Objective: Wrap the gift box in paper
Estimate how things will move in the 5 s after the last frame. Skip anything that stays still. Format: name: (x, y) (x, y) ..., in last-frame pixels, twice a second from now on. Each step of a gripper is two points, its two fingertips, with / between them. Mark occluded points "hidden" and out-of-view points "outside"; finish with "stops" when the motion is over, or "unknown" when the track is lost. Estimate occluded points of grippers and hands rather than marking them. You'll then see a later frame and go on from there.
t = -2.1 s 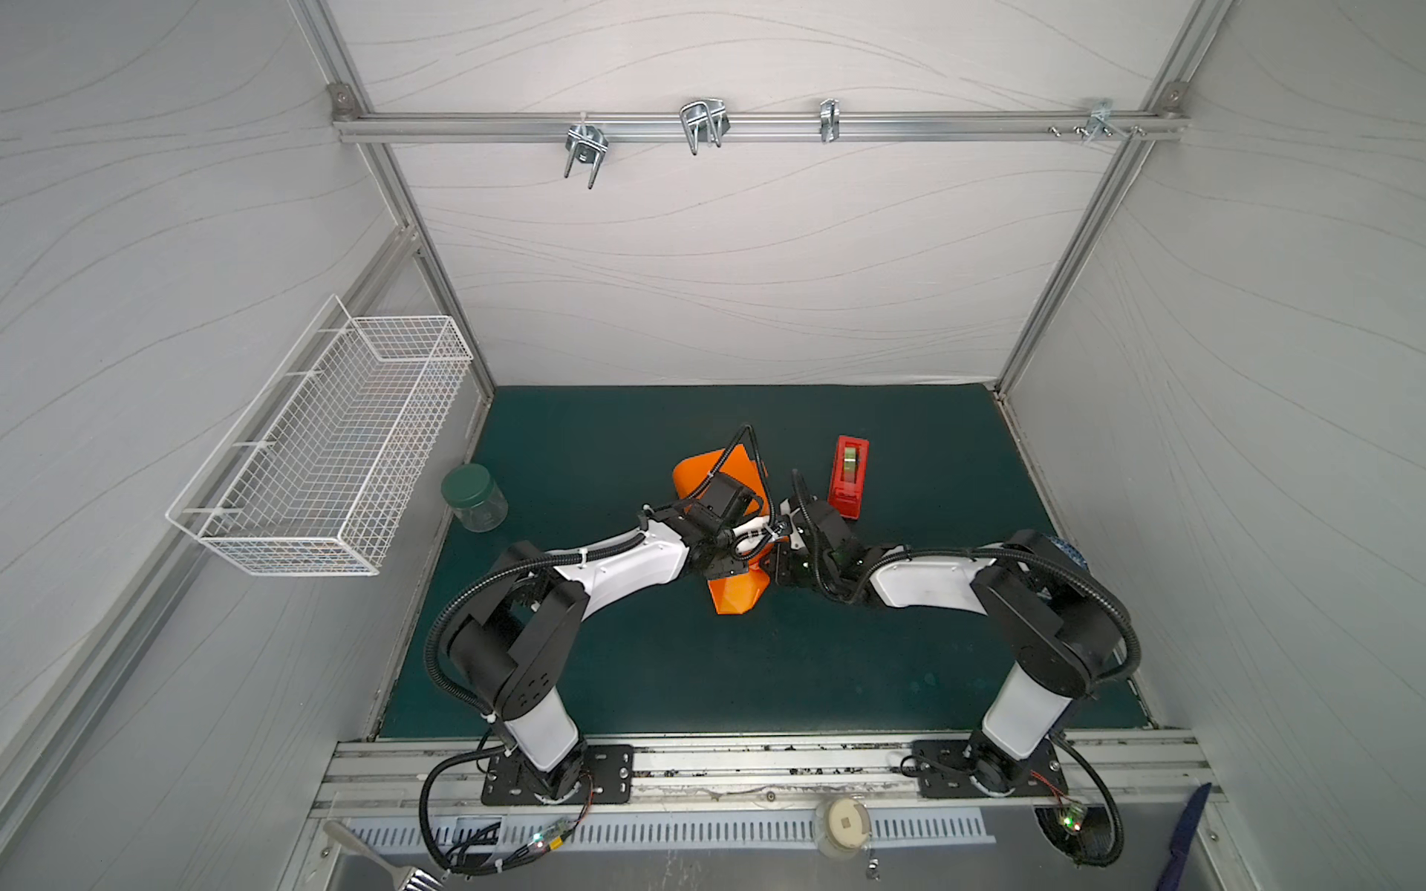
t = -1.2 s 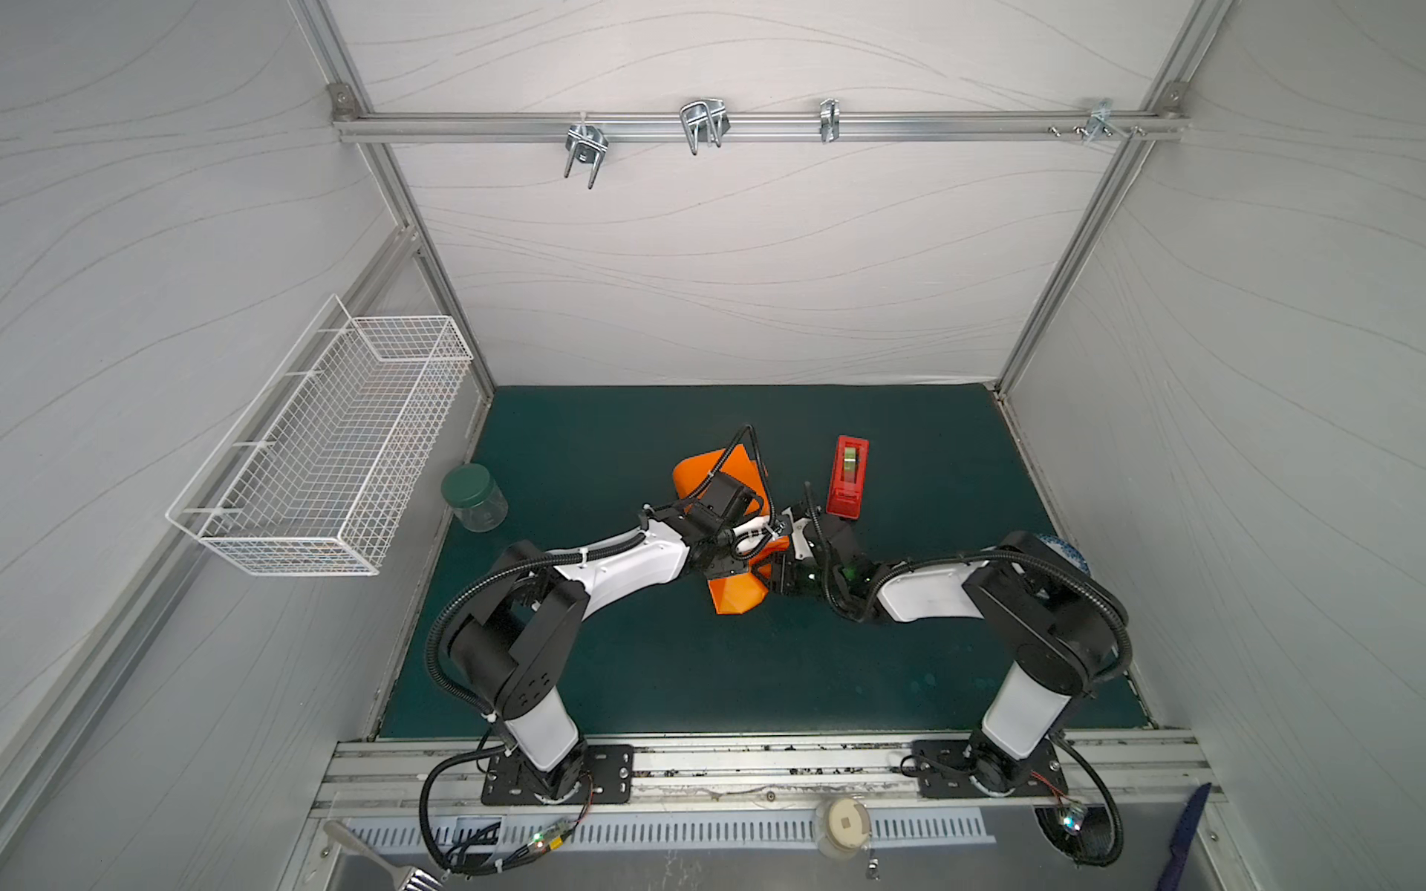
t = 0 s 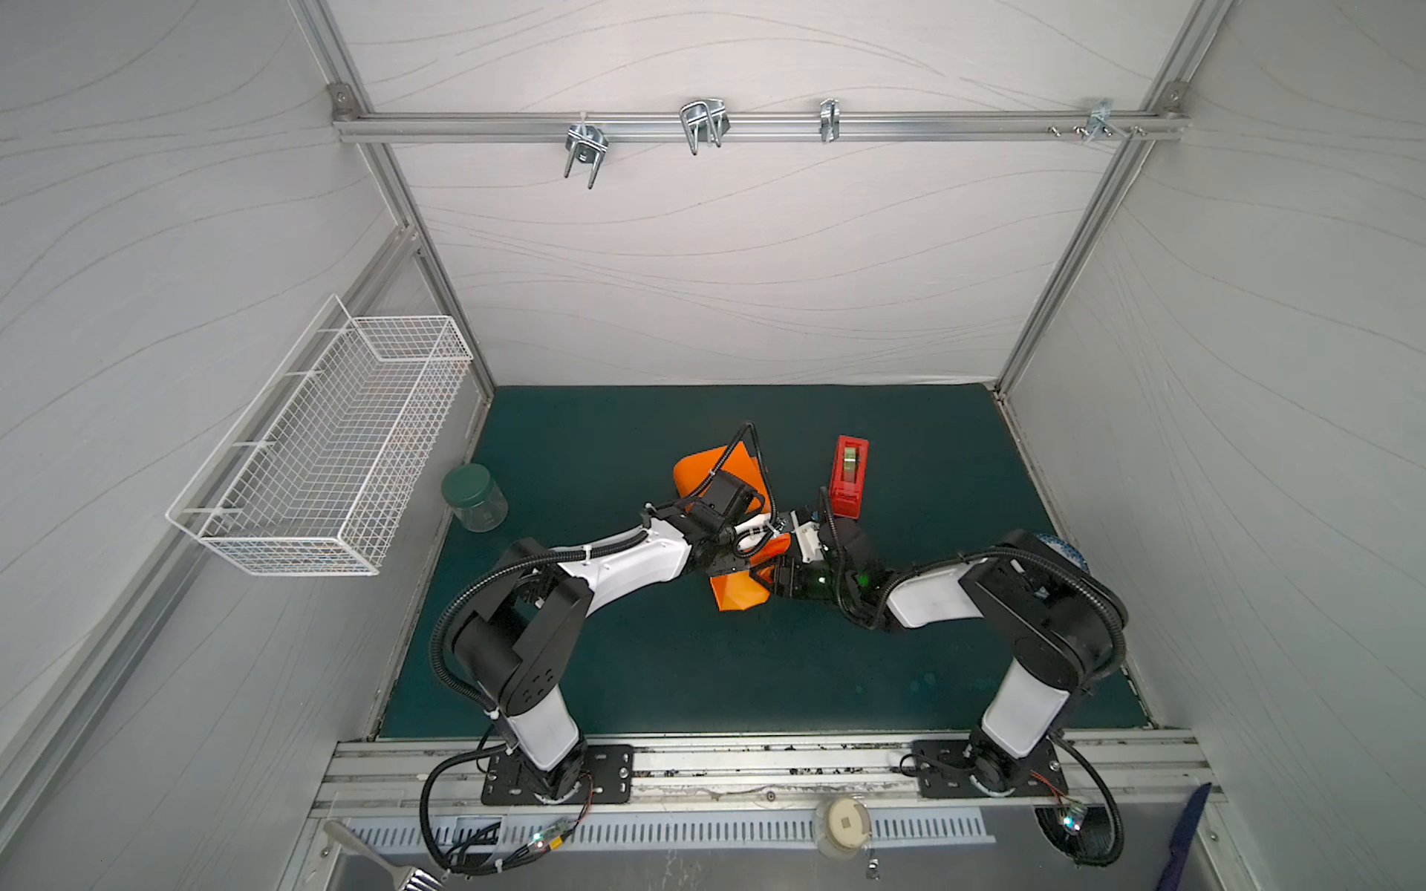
robot's right gripper: (746, 572)/(765, 574) (745, 581)/(764, 583) (752, 567)/(770, 571) (742, 556)/(762, 560) (739, 549)/(759, 555) (737, 567)/(755, 571) (743, 557)/(761, 563) (735, 565)/(753, 570) (726, 593)/(743, 595) (739, 567)/(755, 575) (742, 547)/(756, 557)

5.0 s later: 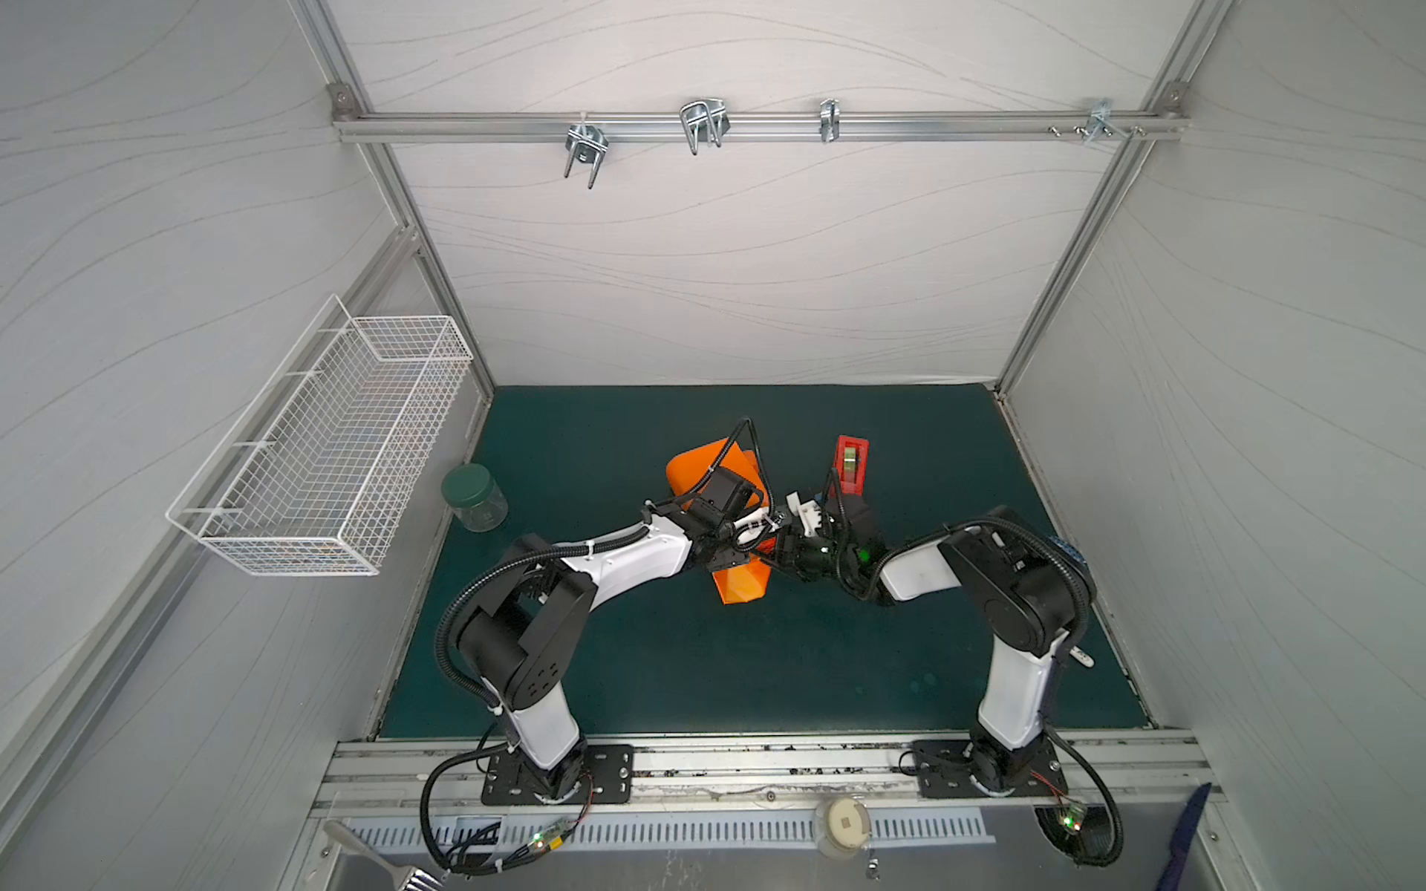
gift box in orange wrapping paper: (729, 517) (729, 517) (733, 517) (733, 517) (733, 517) (746, 530) stops
robot's left gripper: (727, 510)/(737, 548) (727, 509)/(737, 548) (729, 508)/(744, 553) (688, 493)/(733, 510) (672, 523)/(704, 507) (705, 522)/(733, 508) (703, 517)/(737, 504) (655, 546)/(691, 531) (656, 581)/(682, 571) (676, 578)/(701, 572) (673, 578)/(699, 572)
robot's right gripper: (742, 544)/(756, 555) (746, 537)/(756, 546) (783, 543)/(796, 555) (771, 500)/(789, 509) (758, 510)/(776, 519) (756, 540)/(775, 547) (786, 571)/(818, 572) (770, 602)/(802, 595) (763, 579)/(791, 574) stops

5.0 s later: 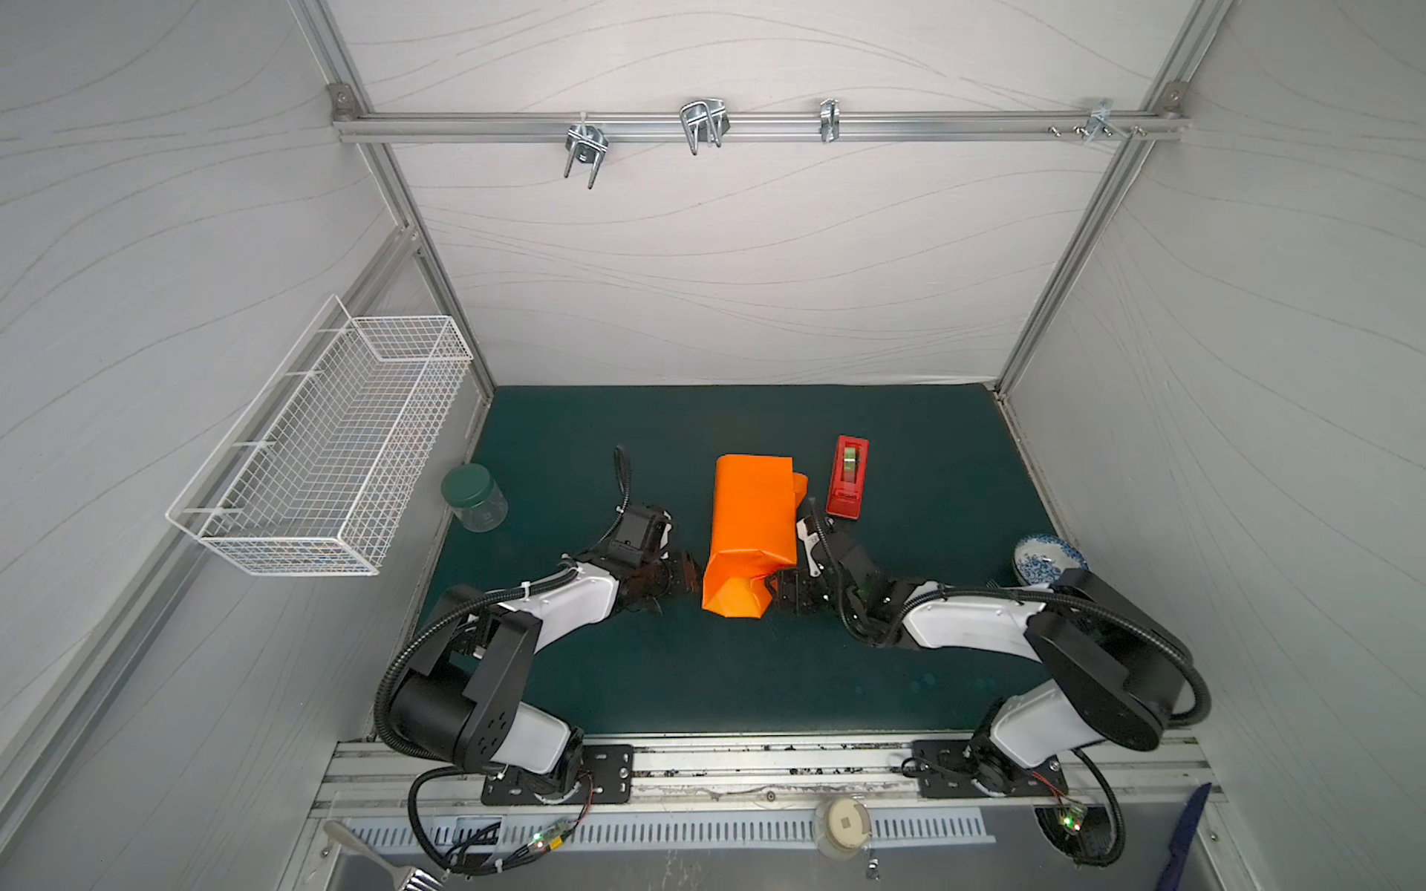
robot's left gripper: (673, 578)/(699, 572) (673, 578)/(699, 571) (673, 578)/(699, 572) (673, 578)/(699, 571) (673, 575)/(699, 569) (674, 573)/(695, 568) (675, 582)/(691, 578) (684, 586)/(697, 583) (694, 584)/(704, 582) (714, 585)/(724, 585) (716, 579)/(732, 577)
robot's right gripper: (763, 579)/(802, 573) (756, 574)/(796, 568) (750, 570)/(789, 565) (764, 575)/(799, 573) (763, 578)/(803, 573) (756, 599)/(774, 598) (743, 583)/(760, 581) (772, 560)/(806, 553) (771, 526)/(805, 527) stops

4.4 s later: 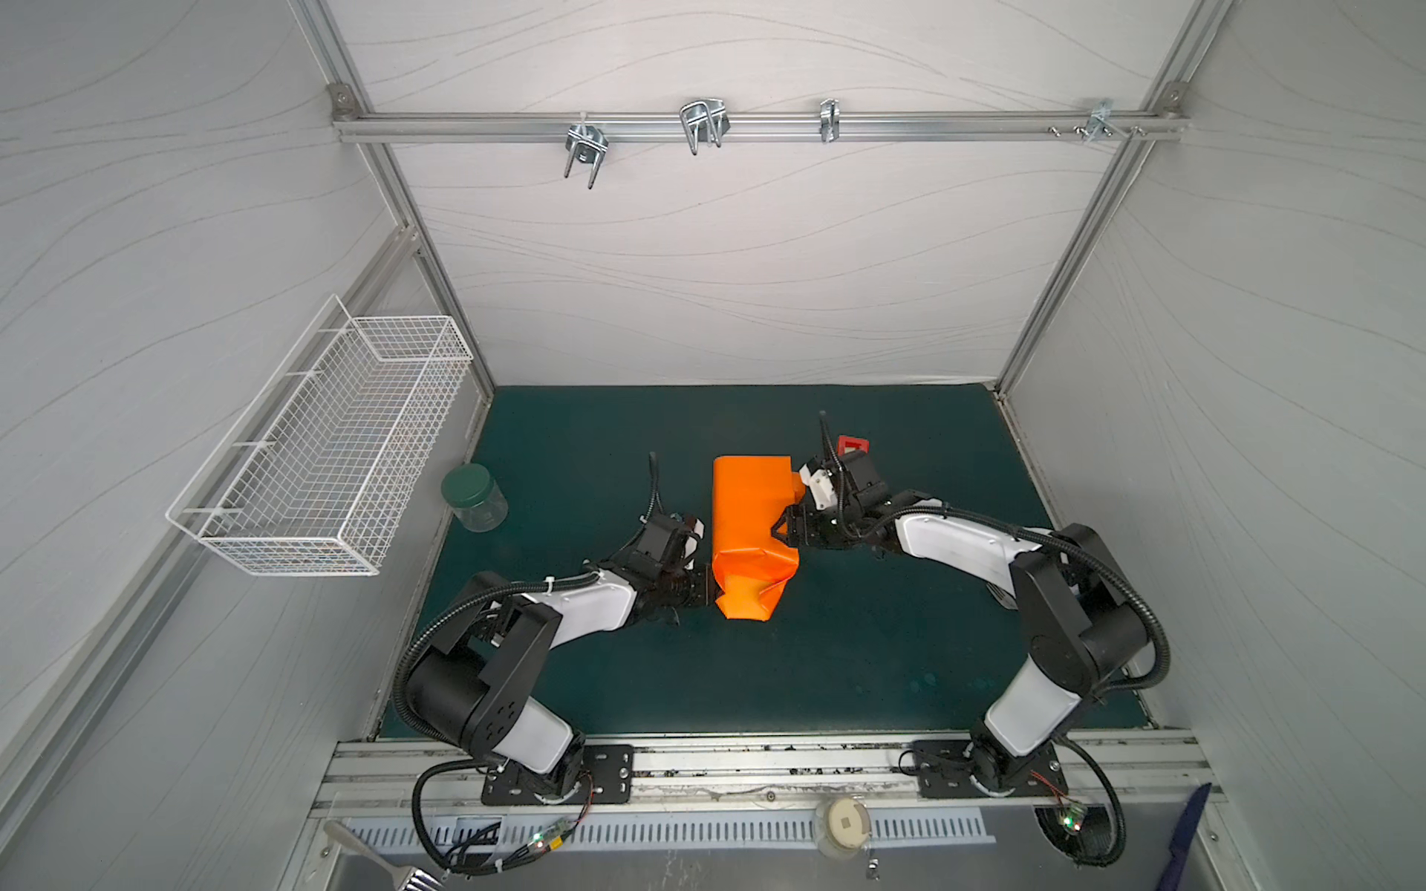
robot's left gripper: (710, 585)/(720, 585) (718, 579)/(731, 579) (712, 573)/(734, 571) (706, 572)/(735, 569) (701, 569)/(730, 567) (686, 581)/(691, 581) (709, 582)/(712, 582) (721, 580)/(725, 580) stops

